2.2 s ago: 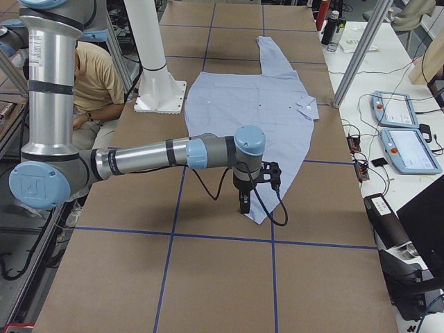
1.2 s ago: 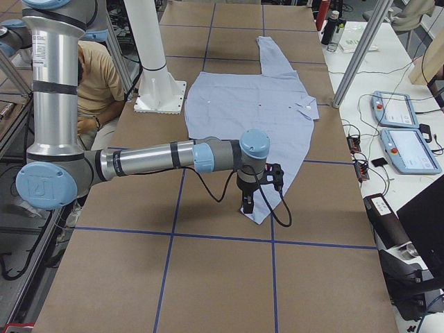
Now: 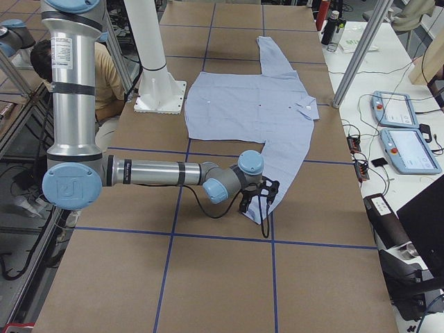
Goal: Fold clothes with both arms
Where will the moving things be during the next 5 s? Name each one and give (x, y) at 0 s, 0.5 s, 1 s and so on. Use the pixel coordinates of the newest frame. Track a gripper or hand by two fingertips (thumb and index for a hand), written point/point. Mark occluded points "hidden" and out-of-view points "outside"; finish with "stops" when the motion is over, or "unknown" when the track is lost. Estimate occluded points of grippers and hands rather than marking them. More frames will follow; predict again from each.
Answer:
light blue long-sleeved shirt: (255, 117) (255, 117) (255, 117) (255, 117) (255, 117) (255, 117) (255, 116) (255, 116) (254, 113) (254, 109) (253, 107)
robot's right gripper: (253, 191)/(246, 209) (255, 186)/(248, 204) (250, 190)/(243, 208) (248, 194)/(239, 211) (247, 198)/(239, 212) (248, 199)/(240, 211) (247, 202)/(243, 208) (248, 198)/(248, 199) (264, 169)/(263, 170) (275, 130)/(275, 130) (273, 97)/(273, 98)

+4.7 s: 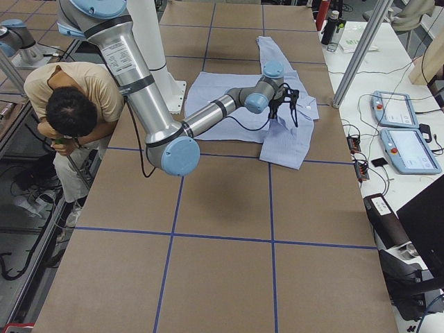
green-handled metal rod: (75, 166) (76, 166) (77, 165) (78, 165) (78, 162) (79, 158) (83, 157) (83, 156) (81, 156) (78, 156) (72, 158)
hand on the left: (60, 136)/(61, 140) (62, 136)/(63, 141) (65, 137)/(65, 142) (68, 137)/(67, 143) (69, 137)/(69, 144) (70, 137)/(71, 145) (76, 134)/(76, 142) (76, 133)/(77, 141) (74, 133)/(74, 141) (69, 133)/(69, 141) (57, 136)/(54, 141)
hand on the right: (57, 142)/(52, 146) (59, 143)/(54, 148) (61, 144)/(56, 149) (62, 145)/(58, 150) (69, 146)/(66, 152) (76, 146)/(75, 154) (79, 144)/(76, 152) (78, 143)/(75, 151) (76, 143)/(73, 151) (71, 143)/(68, 150) (55, 140)/(50, 146)
robot's left gripper: outside outside outside outside outside outside/(257, 4) (262, 15)/(261, 19) (264, 26)/(266, 30) (263, 33)/(265, 36) (260, 35)/(263, 38) (260, 37)/(262, 39)
robot's right gripper: (275, 117)/(274, 117) (273, 89)/(273, 90) (272, 78)/(271, 79) (270, 77)/(270, 77) (272, 72)/(270, 79) (270, 71)/(267, 83) (261, 83)/(257, 96) (260, 88)/(256, 101) stops

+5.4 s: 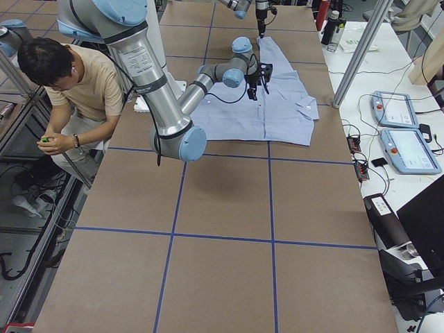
green-handled metal rod: (67, 159) (68, 160) (69, 161) (72, 158) (76, 150) (81, 143) (84, 140) (84, 142) (85, 144) stops
hand on the left: (48, 138)/(43, 142) (48, 138)/(43, 141) (47, 137)/(43, 141) (52, 132)/(48, 136) (61, 123)/(58, 128) (70, 114)/(69, 120) (76, 110)/(74, 118) (77, 114)/(75, 121) (78, 117)/(76, 124) (77, 120)/(74, 127) (76, 124)/(72, 130)
hand on the right: (43, 138)/(37, 144) (44, 137)/(39, 143) (45, 136)/(40, 142) (50, 131)/(45, 138) (58, 122)/(54, 129) (67, 114)/(62, 120) (68, 110)/(64, 116) (64, 110)/(59, 117) (59, 110)/(55, 118) (57, 110)/(54, 118) (55, 110)/(53, 119)
robot's left gripper: (260, 38)/(261, 39) (260, 38)/(261, 39) (260, 38)/(261, 39) (260, 38)/(261, 39) (261, 39)/(261, 39) (270, 38)/(270, 38) (282, 40)/(282, 40) (280, 60)/(280, 60) (274, 79)/(274, 79) (267, 90)/(267, 90) (258, 98)/(258, 98)
robot's right gripper: (260, 86)/(256, 100) (260, 85)/(256, 99) (260, 84)/(256, 98) (260, 85)/(256, 99) (262, 85)/(258, 99) (266, 91)/(261, 106) (270, 97)/(264, 111) (278, 114)/(271, 129) (280, 124)/(273, 140) stops

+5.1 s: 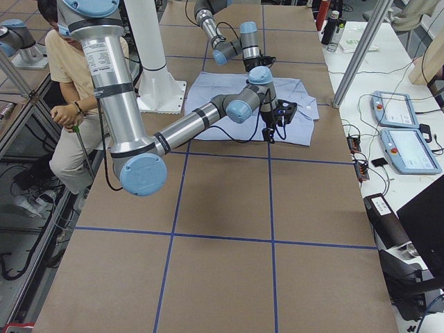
green-handled metal rod: (84, 148) (83, 148) (83, 148) (84, 145) (86, 141) (89, 136) (91, 134) stops
hand on the left: (76, 124)/(71, 130) (76, 125)/(72, 132) (77, 125)/(73, 134) (81, 126)/(78, 134) (87, 127)/(84, 134) (83, 123)/(82, 129) (74, 103)/(70, 107) (62, 80)/(56, 81) (53, 60)/(44, 58) (85, 111)/(82, 116) (95, 129)/(92, 136)
hand on the right: (55, 110)/(53, 119) (54, 110)/(52, 119) (53, 110)/(51, 118) (58, 111)/(55, 117) (67, 112)/(62, 116) (74, 109)/(69, 114) (76, 108)/(70, 113) (76, 107)/(71, 113) (77, 106)/(71, 112) (74, 107)/(68, 112) (71, 109)/(66, 114)
robot's left gripper: (257, 98)/(257, 98) (256, 103)/(256, 103) (254, 104)/(258, 104) (250, 95)/(258, 93) (240, 71)/(246, 68) (236, 61)/(240, 56) stops
robot's right gripper: (280, 127)/(273, 143) (280, 128)/(273, 143) (280, 128)/(272, 143) (273, 123)/(264, 138) (241, 116)/(231, 129) (211, 118)/(199, 129) (204, 124)/(191, 133) (201, 129)/(189, 137) (198, 132)/(188, 138) (196, 133)/(188, 139) (192, 137)/(190, 138)

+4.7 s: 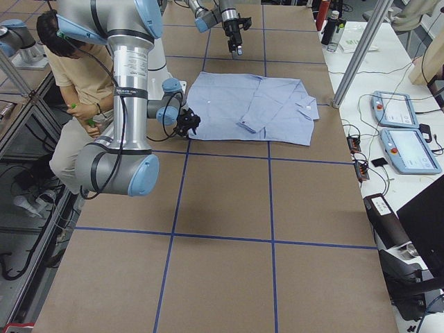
hand on the left: (96, 128)/(94, 136) (94, 129)/(91, 137) (94, 132)/(90, 140) (93, 135)/(89, 143) (90, 138)/(86, 146) (91, 138)/(86, 146) (92, 136)/(87, 144) (94, 135)/(89, 143) stops
hand on the right: (73, 107)/(67, 112) (70, 110)/(65, 115) (75, 110)/(70, 116) (78, 109)/(74, 115) (77, 104)/(72, 110) (78, 104)/(73, 108) (80, 105)/(76, 110) (83, 106)/(78, 111) stops
robot's left gripper: (236, 60)/(240, 56) (236, 61)/(240, 56) (228, 62)/(233, 61) (212, 65)/(217, 67) (206, 66)/(211, 71) (204, 69)/(207, 74) (201, 72)/(204, 75) (201, 73)/(202, 75) (204, 71)/(204, 71) (202, 66)/(202, 66) (202, 60)/(202, 60)
robot's right gripper: (195, 134)/(188, 139) (191, 137)/(191, 137) (191, 134)/(190, 134) (190, 132)/(190, 133) (190, 133)/(190, 133) (191, 133)/(190, 134) (191, 134)/(190, 134) (191, 135)/(190, 135) (191, 136)/(190, 136) (189, 132)/(189, 132) (194, 125)/(193, 125)

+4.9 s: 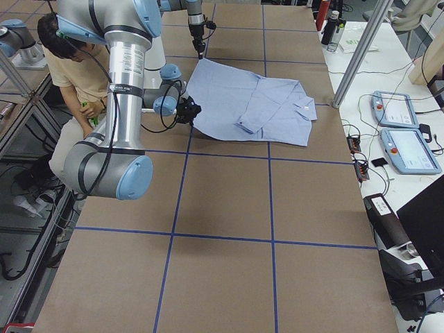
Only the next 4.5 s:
light blue long-sleeved shirt: (250, 106) (256, 107) (261, 108) (266, 108) (269, 109) (271, 110) (276, 109) stops
robot's left gripper: (202, 60)/(202, 60) (216, 54)/(216, 54) (231, 45)/(231, 45) (243, 46)/(243, 46) (258, 50)/(258, 50) (272, 54)/(272, 54) (288, 58)/(288, 58) (296, 64)/(296, 64) (298, 68)/(298, 68) (299, 70)/(299, 70)
robot's right gripper: (192, 126)/(192, 126) (208, 119)/(208, 120) (220, 119)/(220, 119) (237, 115)/(237, 115) (247, 117)/(246, 117) (262, 122)/(261, 122) (277, 127)/(276, 127) (289, 132)/(289, 132) (295, 137)/(294, 137) (297, 137)/(297, 137)

